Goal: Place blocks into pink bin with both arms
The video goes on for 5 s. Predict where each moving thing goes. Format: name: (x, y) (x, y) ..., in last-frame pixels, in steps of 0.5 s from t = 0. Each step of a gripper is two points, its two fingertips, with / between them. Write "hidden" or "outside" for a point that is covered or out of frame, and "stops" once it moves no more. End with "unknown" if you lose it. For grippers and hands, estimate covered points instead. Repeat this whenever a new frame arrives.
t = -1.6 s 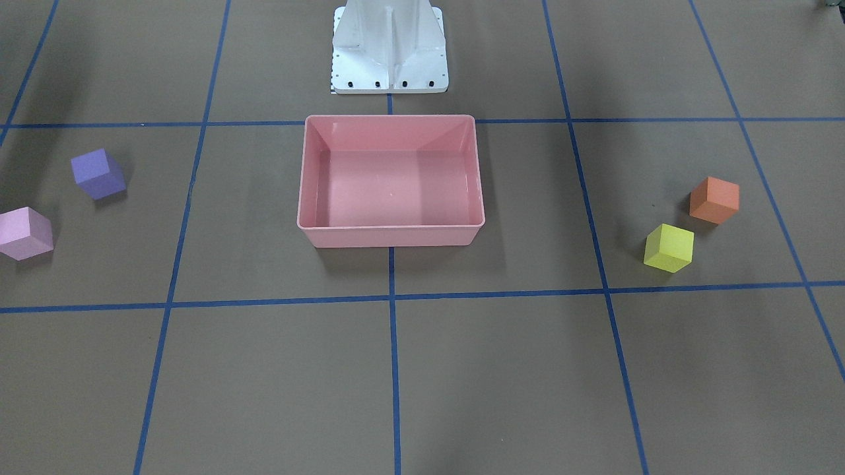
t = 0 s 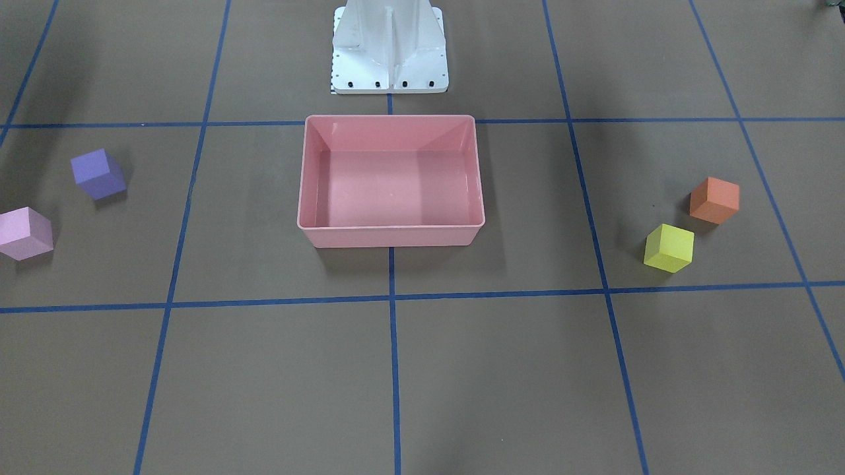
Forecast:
orange block: (714, 201) (714, 201) (714, 201) (716, 201) (718, 203) (696, 197) (647, 184) (598, 171) (513, 165) (425, 160) (372, 157)
robot's left gripper: outside outside/(797, 163) (779, 202)/(734, 186) (748, 207)/(705, 193) (740, 208)/(700, 196) (721, 205)/(693, 195) (699, 179)/(670, 168) (616, 176)/(585, 165) (490, 151)/(456, 144) (416, 129)/(381, 124) (417, 124)/(368, 117)
robot's right gripper: outside outside outside outside outside outside outside outside outside (35, 160)/outside (88, 163)/(36, 176)

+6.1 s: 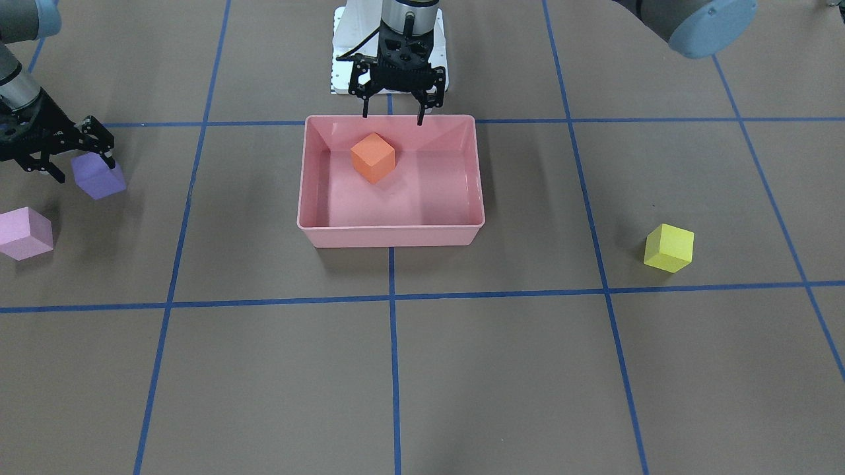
purple block: (99, 174) (104, 172) (111, 170) (174, 161) (252, 153) (340, 149) (359, 170) (378, 191) (384, 198) stops
robot's left gripper: (417, 123)/(367, 115) (417, 123)/(368, 116) (474, 132)/(424, 119) (555, 164)/(506, 147) (607, 184)/(560, 164) (658, 228)/(614, 204) (699, 242)/(654, 217) (707, 247)/(661, 232) (703, 253)/(658, 239) (690, 257)/(646, 243) (686, 256)/(646, 243)
robot's right gripper: (112, 168)/(66, 181) (116, 168)/(72, 180) (127, 165)/(96, 173) (168, 155)/(136, 161) (276, 148)/(243, 148) (366, 149)/(333, 146) (389, 145)/(337, 140) (369, 147)/(314, 144) (331, 142)/(274, 141) (315, 141)/(257, 140) (286, 146)/(226, 148)

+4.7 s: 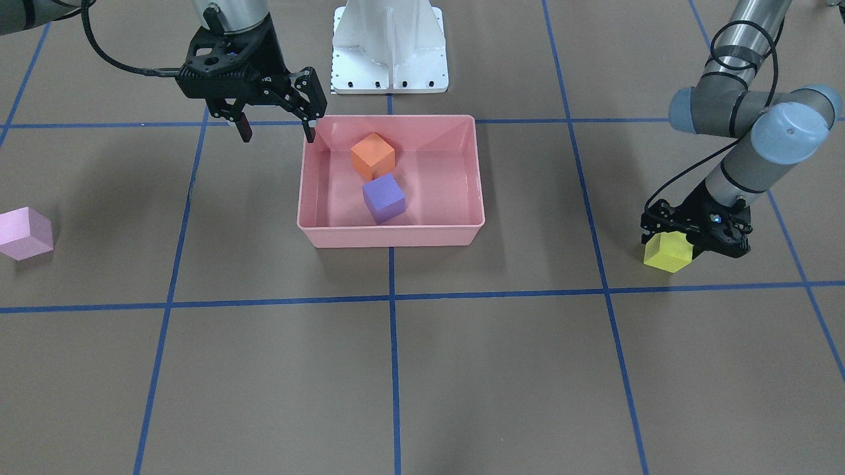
yellow block: (668, 248) (666, 249) (640, 231) (553, 190) (464, 164) (422, 178) stops
pink block: (25, 234) (25, 234) (25, 234) (25, 234) (25, 234) (25, 234) (25, 234) (25, 234) (25, 234) (25, 234) (62, 222)
robot's left gripper: (688, 256)/(644, 242) (682, 257)/(649, 246) (658, 242)/(629, 233) (582, 192)/(551, 184) (476, 153)/(446, 146) (470, 148)/(421, 136) (470, 147)/(420, 135) (470, 147)/(420, 135) (472, 147)/(422, 136) (473, 148)/(423, 137) (504, 143)/(454, 128)
robot's right gripper: (310, 141)/(252, 141) (264, 150)/(202, 153) (150, 176)/(80, 186) (49, 191)/outside (9, 207)/outside outside outside (30, 233)/outside (40, 232)/outside (47, 230)/outside (68, 227)/(36, 234)

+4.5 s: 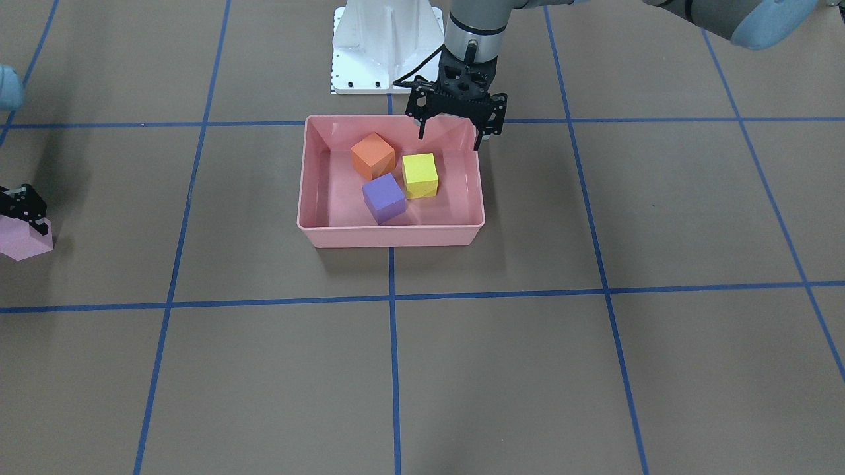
pink block: (25, 234) (63, 222) (128, 207) (255, 184) (303, 186) (335, 191) (339, 194) (343, 197) stops
robot's left gripper: (473, 148)/(423, 136) (506, 143)/(456, 128) (605, 167)/(552, 148) (700, 185)/(642, 163) (730, 186)/(672, 168) (736, 186)/(677, 168) (746, 191)/(688, 175) (810, 184)/(751, 174) outside/(828, 152) outside outside
robot's right gripper: (46, 231)/(1, 242) (70, 226)/(37, 234) (153, 209)/(121, 213) (276, 190)/(244, 188) (347, 172)/(316, 167) (359, 160)/(311, 153) (291, 182)/(234, 178) (132, 206)/(64, 212) outside outside outside

